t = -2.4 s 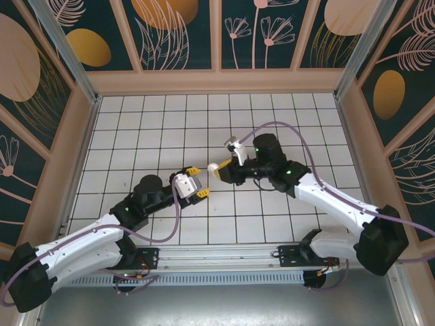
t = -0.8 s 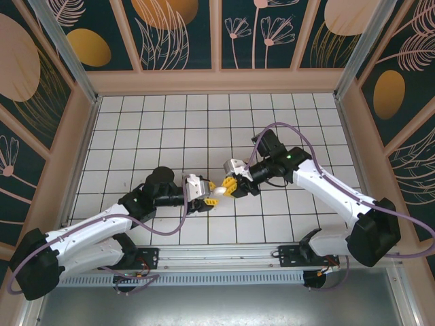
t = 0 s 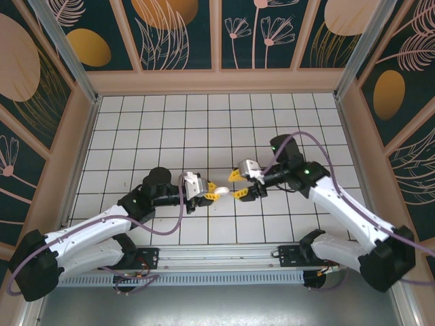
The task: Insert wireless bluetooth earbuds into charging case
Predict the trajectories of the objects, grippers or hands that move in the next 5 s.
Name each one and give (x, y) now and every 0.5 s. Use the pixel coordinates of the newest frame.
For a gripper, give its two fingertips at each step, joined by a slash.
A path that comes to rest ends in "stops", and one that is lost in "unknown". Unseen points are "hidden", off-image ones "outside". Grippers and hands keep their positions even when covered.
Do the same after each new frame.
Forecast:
white charging case: (222, 191) (222, 190) (223, 189) (223, 189) (222, 188) (223, 188) (223, 186) (223, 183) (210, 173) (193, 161) (181, 152)
robot's left gripper: (219, 190)/(220, 193) (220, 189)/(221, 193) (221, 189)/(222, 192) (220, 186)/(222, 195) (220, 186)/(222, 197) (221, 189)/(222, 193) (221, 187)/(222, 190) (221, 187)/(221, 190) (213, 179)/(214, 181) (192, 162)/(194, 163) (180, 157)/(182, 158)
robot's right gripper: (231, 194)/(228, 181) (231, 194)/(229, 179) (229, 194)/(226, 182) (227, 189)/(226, 185) (228, 188)/(227, 185) (228, 191)/(226, 183) (227, 187)/(224, 177) (226, 178)/(226, 167) (229, 164)/(232, 152) (220, 160)/(227, 153) (208, 154)/(217, 149)

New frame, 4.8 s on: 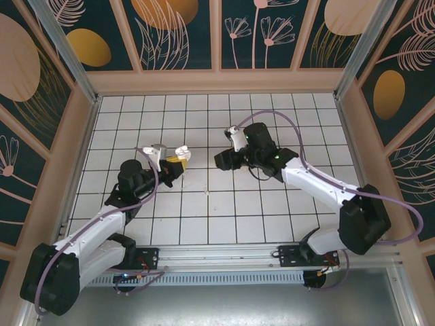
white charging case: (183, 153) (177, 150) (168, 149) (161, 145) (156, 143) (160, 144) (157, 139) (152, 134) stops
robot's left gripper: (183, 158)/(185, 159) (178, 155)/(179, 155) (169, 154)/(170, 154) (166, 155)/(167, 155) (158, 147)/(159, 146) (161, 149)/(162, 149) (160, 144)/(161, 144) (153, 139)/(154, 139) stops
robot's right gripper: (214, 158)/(223, 153) (200, 148)/(208, 143) (197, 150)/(205, 144) (197, 154)/(203, 145) (197, 163)/(196, 153) (201, 185)/(195, 177) (182, 172)/(181, 162) (176, 155)/(184, 153) (180, 167)/(185, 168) (181, 171)/(187, 172) (185, 171)/(189, 172)

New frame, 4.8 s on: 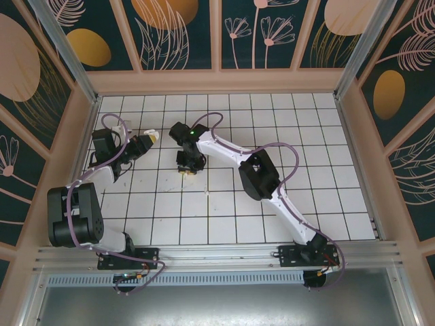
white charging case: (152, 135) (152, 135) (155, 133) (163, 128) (177, 130) (189, 132) (190, 132) (189, 131) stops
robot's left gripper: (153, 139)/(154, 138) (153, 140)/(154, 139) (154, 139)/(155, 138) (164, 133)/(165, 133) (176, 134)/(177, 136) (188, 136)/(189, 138) (188, 135)/(189, 137) (187, 133)/(189, 134) stops
robot's right gripper: (183, 172)/(188, 172) (185, 172)/(189, 172) (188, 171)/(191, 171) (200, 143)/(203, 144) (206, 122)/(209, 122) (193, 120)/(196, 119) (189, 123)/(192, 123) (187, 123)/(190, 123) (188, 124)/(191, 123) (190, 123)/(193, 123) (186, 123)/(189, 122)

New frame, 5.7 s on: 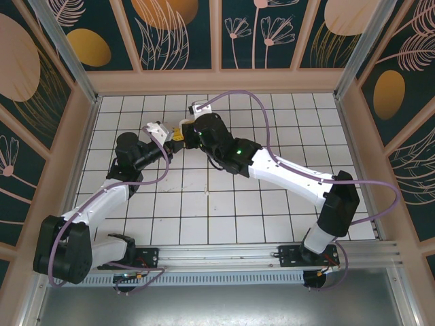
white charging case: (187, 126) (185, 125) (185, 124) (185, 123) (186, 124) (187, 124) (187, 127) (185, 131) (182, 135) stops
white earbud: hidden hidden hidden hidden (188, 124) (190, 125) (190, 127) (188, 132) (185, 135) stops
robot's left gripper: (184, 131)/(186, 133) (183, 130)/(185, 132) (183, 130)/(185, 131) (184, 128)/(185, 130) (185, 128)/(187, 130) (186, 129)/(188, 130) (187, 130)/(188, 132) (184, 136)/(185, 138) (181, 139)/(183, 141) stops
robot's right gripper: (186, 124)/(189, 123) (183, 127)/(187, 126) (178, 128)/(188, 125) (182, 128)/(194, 125) (193, 122)/(204, 120) (200, 137)/(210, 136) (203, 154)/(213, 154) (200, 176)/(210, 174) (201, 188)/(210, 186) (195, 184)/(201, 182) (197, 188)/(204, 187)

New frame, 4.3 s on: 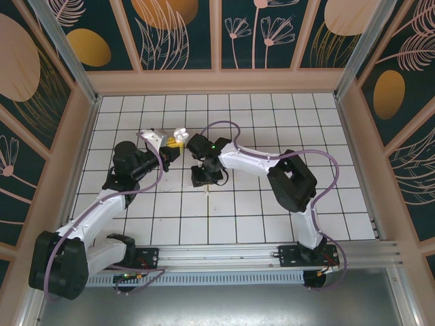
white earbud: (207, 192) (207, 192) (207, 192) (213, 194) (214, 195) (217, 197) (221, 199) (225, 200) (225, 200) (225, 201) (225, 204)
robot's right gripper: (197, 184)/(203, 183) (196, 186)/(202, 185) (199, 189)/(205, 188) (205, 189)/(213, 188) (204, 188)/(211, 186) (206, 191)/(213, 189) (215, 196)/(222, 194) (211, 190)/(219, 188) (216, 196)/(223, 194) (220, 200)/(228, 198) (221, 206)/(229, 204)

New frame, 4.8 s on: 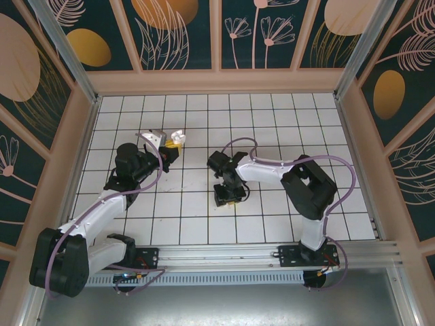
white charging case: (178, 137) (178, 137) (178, 137) (178, 137) (178, 137) (180, 138) (185, 141) (189, 142) (189, 140) stops
white earbud: (181, 138) (181, 138) (181, 138) (181, 138) (181, 138) (183, 139) (188, 142) (191, 143) (192, 143) hidden hidden
robot's left gripper: (178, 142)/(179, 143) (177, 142)/(179, 143) (177, 142)/(179, 143) (178, 142)/(179, 143) (177, 142)/(179, 143) (178, 143)/(179, 144) (184, 146)/(185, 147) (188, 147)/(189, 149) (188, 145)/(189, 147) stops
robot's right gripper: (221, 205)/(228, 203) (220, 197)/(227, 195) (222, 199)/(229, 198) (221, 202)/(228, 201) (222, 204)/(228, 203) (224, 203)/(228, 203) (221, 176)/(225, 176) (212, 144)/(217, 143) (199, 131)/(203, 129) (192, 131)/(197, 129) (190, 132)/(194, 130)

